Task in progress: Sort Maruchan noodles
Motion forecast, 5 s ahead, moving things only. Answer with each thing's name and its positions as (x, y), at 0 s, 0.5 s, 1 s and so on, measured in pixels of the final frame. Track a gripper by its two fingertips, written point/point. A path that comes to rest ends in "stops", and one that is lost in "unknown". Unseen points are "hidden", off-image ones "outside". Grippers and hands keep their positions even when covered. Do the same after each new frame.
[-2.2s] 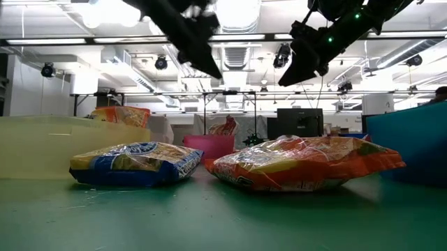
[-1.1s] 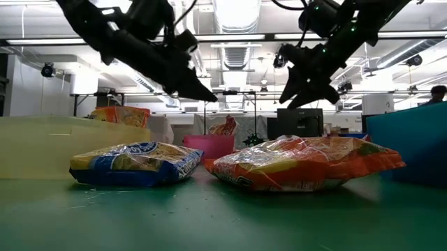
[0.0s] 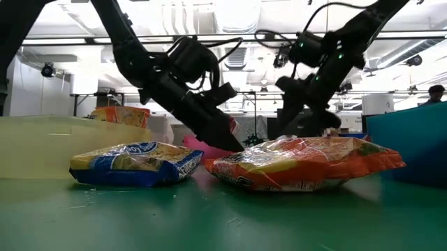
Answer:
orange and yellow Maruchan noodle packet: (278, 149) (271, 148) (265, 147) (259, 137) (251, 119) (237, 102) (237, 101) (236, 99) (235, 97) (211, 38) (120, 44)
robot's left gripper: (243, 152)/(243, 152) (243, 160)/(243, 160) (243, 161)/(243, 161) (235, 142)/(235, 142) (223, 92)/(223, 92) (211, 62)/(210, 61) (229, 81)/(229, 75) (231, 90)/(231, 86) (229, 85)/(229, 83) (209, 31)/(207, 27) (136, 38)/(129, 34)
robot's right gripper: (279, 129)/(296, 140) (273, 147)/(287, 158) (255, 140)/(261, 153) (256, 130)/(256, 132) (250, 110)/(250, 111) (238, 95)/(238, 96) (237, 93)/(236, 94) (237, 93)/(237, 94) (240, 78)/(239, 85) (266, 44)/(263, 56) (269, 52)/(265, 63)

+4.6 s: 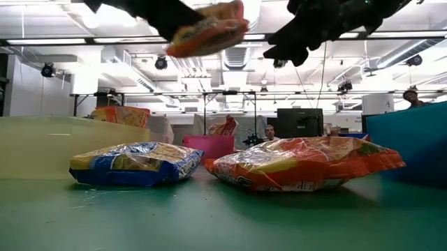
orange and yellow Maruchan noodle packet: (208, 30) (107, 46) (94, 66) (87, 86) (81, 107) (71, 115) (34, 133) (31, 147) stops
robot's left gripper: (205, 25)/(203, 21) (124, 42)/(118, 38) (111, 72)/(102, 68) (102, 99)/(93, 95) (106, 118)/(96, 115) (119, 122)/(99, 118) (135, 99)/(112, 95) (178, 37)/(169, 35) (180, 33)/(174, 32) (181, 46)/(176, 48) (185, 43)/(181, 45)
robot's right gripper: (268, 43)/(264, 55) (268, 53)/(264, 64) (268, 54)/(264, 65) (268, 54)/(264, 65) (268, 55)/(264, 65) (268, 55)/(264, 65) (268, 54)/(264, 66) (268, 67)/(269, 84) (309, 105)/(318, 118) (379, 129)/(384, 130) (296, 138)/(298, 139)

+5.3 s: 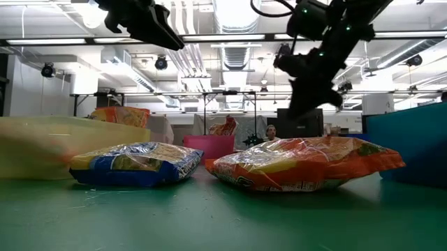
red and yellow Maruchan noodle packet: hidden hidden hidden hidden (283, 133) (274, 141) (264, 149) (263, 151) stops
robot's left gripper: (182, 47)/(178, 48) (186, 51)/(182, 52) (186, 53)/(182, 54) (177, 23)/(173, 23) (163, 2)/outside (157, 18)/(154, 13) (168, 35)/(165, 31) (181, 38)/(179, 34) (194, 48)/(194, 46) stops
robot's right gripper: (290, 118)/(291, 119) (306, 124)/(313, 126) (302, 151)/(306, 151) (301, 147)/(301, 147) (268, 98)/(268, 98) (254, 96)/(254, 96) (269, 127)/(270, 127) (275, 129)/(275, 129) (287, 128)/(292, 131) (288, 135)/(309, 145) (267, 140)/(284, 157)

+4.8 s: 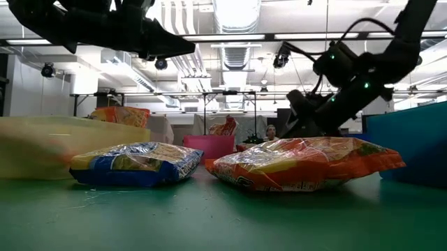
red and yellow Maruchan noodle packet: (263, 151) (258, 151) (252, 139) (238, 91) (215, 87) (203, 115) (203, 127) (205, 129) stops
robot's left gripper: (194, 49)/(194, 47) (194, 48)/(194, 46) (179, 29)/(182, 28) (149, 10)/(152, 8) (142, 10)/(145, 8) (138, 11)/(140, 9) (138, 11)/(140, 9) (138, 12)/(140, 10) (138, 12)/(140, 10) stops
robot's right gripper: (280, 138)/(299, 154) (261, 147)/(276, 160) (266, 142)/(267, 142) (257, 72)/(257, 73) (219, 81)/(219, 81) (205, 101)/(205, 101) (205, 121)/(205, 121) (210, 125)/(209, 122) (212, 114)/(212, 111) (234, 107)/(234, 106) (227, 121)/(227, 121)

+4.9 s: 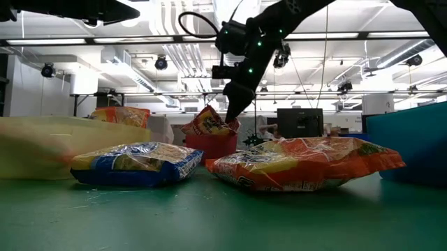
robot's left gripper: (138, 15)/(140, 13) (139, 15)/(140, 13) (139, 15)/(141, 14) (150, 31)/(152, 30) (153, 57)/(155, 56) (149, 101)/(149, 100) (141, 130)/(148, 127) (141, 138)/(149, 136) (140, 134)/(143, 133) (157, 107)/(164, 103) (167, 51)/(165, 45)
robot's right gripper: (229, 121)/(229, 121) (230, 135)/(230, 135) (230, 118)/(230, 118) (252, 96)/(252, 96) (272, 107)/(272, 107) (263, 61)/(263, 61) (269, 69)/(269, 69) (270, 69)/(270, 69) (270, 69)/(270, 69) (269, 69)/(269, 69) (239, 58)/(239, 58)

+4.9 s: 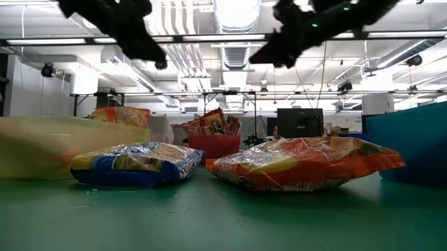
red and yellow Maruchan noodle packet: (206, 129) (206, 129) (206, 129) (207, 129) (209, 129) (217, 129) (230, 128) stops
pink plastic bowl: (214, 149) (214, 149) (214, 149) (215, 149) (217, 149) (225, 149) (237, 149) stops
dark red noodle packet: (226, 133) (226, 133) (226, 133) (227, 133) (228, 133) (237, 133) (249, 133) stops
robot's left gripper: (166, 62)/(164, 56) (143, 37)/(148, 35) (129, 26)/(135, 24) (128, 24)/(134, 24) (134, 25)/(140, 25) (138, 27)/(144, 27) (139, 29)/(145, 28) (164, 44)/(166, 41) (180, 86)/(180, 85) (179, 101)/(181, 100) (165, 117)/(171, 111)
robot's right gripper: (249, 60)/(249, 60) (198, 70)/(198, 70) (170, 92)/(170, 92) (158, 133)/(158, 133) (154, 137)/(154, 137) (157, 154)/(157, 154) (188, 124)/(188, 124) (210, 84)/(210, 84) (247, 80)/(247, 80) (278, 49)/(278, 49) (294, 37)/(294, 37)

